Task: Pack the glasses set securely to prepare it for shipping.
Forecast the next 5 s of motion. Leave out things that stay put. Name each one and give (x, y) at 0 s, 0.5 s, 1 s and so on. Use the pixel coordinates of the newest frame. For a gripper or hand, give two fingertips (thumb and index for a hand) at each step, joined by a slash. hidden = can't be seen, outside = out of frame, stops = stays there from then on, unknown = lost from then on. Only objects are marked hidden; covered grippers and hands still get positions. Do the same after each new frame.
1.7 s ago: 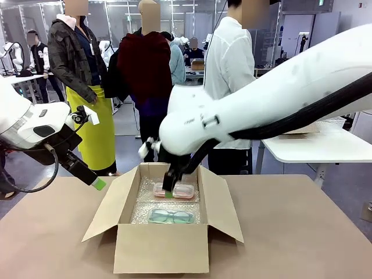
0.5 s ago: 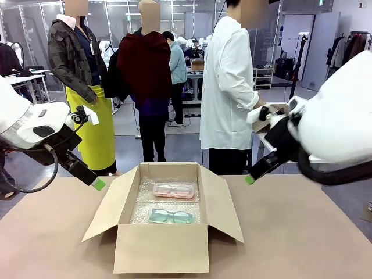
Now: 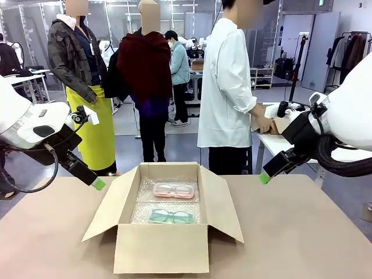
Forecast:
empty cardboard box lined with bubble wrap: (282, 120) (282, 118) (284, 115) (286, 113) stops
robot's left gripper: (102, 186)/(89, 173) (102, 186)/(89, 173) (100, 180)/(86, 170) (89, 171)/(77, 179) (92, 184)/(85, 198) (93, 188)/(86, 202) (93, 188)/(85, 203) (100, 188)/(92, 204) (104, 190)/(98, 208) (105, 191)/(101, 209) (106, 199)/(106, 202)

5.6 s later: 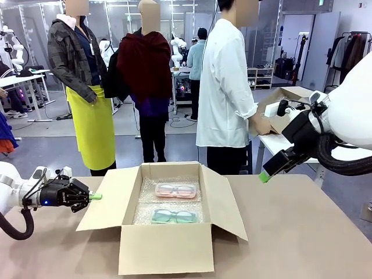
cardboard box holding glasses cases: (166, 214) (167, 214) (165, 214) (124, 220) (83, 224) (50, 226) stops
pink glasses case: (176, 191) (176, 191) (175, 190) (144, 196) (107, 199) (77, 201) stops
green glasses case: (174, 217) (175, 217) (174, 217) (137, 224) (94, 229) (59, 232) (56, 231) stops
empty cardboard box lined with bubble wrap: (287, 112) (287, 112) (287, 112) (287, 112) (287, 112) (287, 111) (279, 111) (260, 108) (233, 105) (215, 103) (216, 122)
hand on the left: (272, 127)/(269, 134) (272, 127)/(269, 134) (272, 127)/(269, 134) (272, 127)/(269, 134) (272, 127)/(269, 134) (272, 127)/(268, 134) (263, 124)/(261, 132) (237, 117)/(237, 129) (198, 113)/(202, 124) (179, 105)/(189, 115) (184, 116)/(180, 124)
hand on the right: outside outside outside outside outside outside outside (246, 104)/(248, 110) (241, 100)/(250, 109) (251, 88)/(251, 107) (255, 105)/(261, 119)
robot's left gripper: (102, 198)/(102, 199) (102, 198)/(102, 199) (99, 198)/(99, 198) (61, 200)/(61, 200) (0, 206)/(0, 206) outside outside outside outside outside (15, 148)/(3, 143)

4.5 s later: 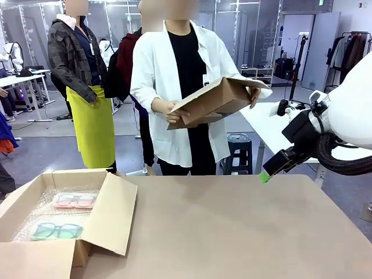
empty cardboard box lined with bubble wrap: (215, 103) (216, 122) (207, 152) (191, 185) (183, 209) (181, 217) stops
hand on the left: (179, 105)/(189, 115) (184, 116)/(180, 124) (175, 123)/(168, 129) (158, 139)/(152, 143) (150, 159)/(143, 162) (147, 166)/(141, 170) (168, 164)/(162, 171) (183, 165)/(179, 172) (191, 166)/(187, 174) (210, 156)/(206, 163) (233, 143)/(228, 150)
hand on the right: (251, 88)/(251, 107) (255, 105)/(261, 119) (236, 129)/(244, 136) (215, 148)/(225, 152) (214, 165)/(221, 166) (219, 169)/(225, 174) (230, 152)/(231, 160) outside outside outside outside
robot's left gripper: outside (15, 148)/(3, 143) (49, 156)/(37, 146) stops

